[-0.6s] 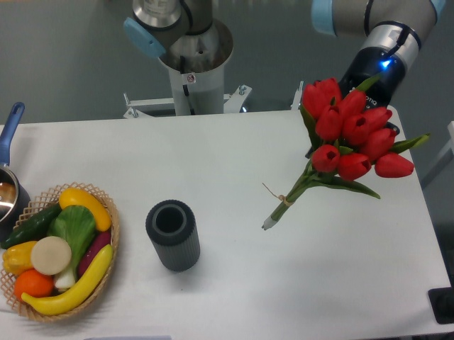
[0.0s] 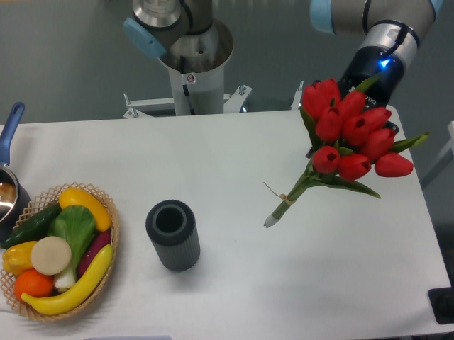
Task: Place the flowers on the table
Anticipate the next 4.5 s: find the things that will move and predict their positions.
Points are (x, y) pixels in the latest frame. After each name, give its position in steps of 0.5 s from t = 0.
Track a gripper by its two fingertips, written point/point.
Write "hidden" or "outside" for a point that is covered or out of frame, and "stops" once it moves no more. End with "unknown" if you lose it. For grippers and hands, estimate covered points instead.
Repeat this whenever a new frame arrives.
red tulip bouquet: (348, 142) (347, 153) (346, 164) (345, 175) (332, 198) (310, 229) (299, 248) (298, 255) stops
gripper: (334, 168)/(309, 153) (348, 170)/(323, 160) (358, 170)/(333, 165) (350, 178)/(332, 175) (347, 184)/(331, 180) (324, 223)/(311, 216) (311, 240)/(295, 230) (328, 238)/(290, 220) (375, 213)/(329, 199) (391, 164)/(345, 146)

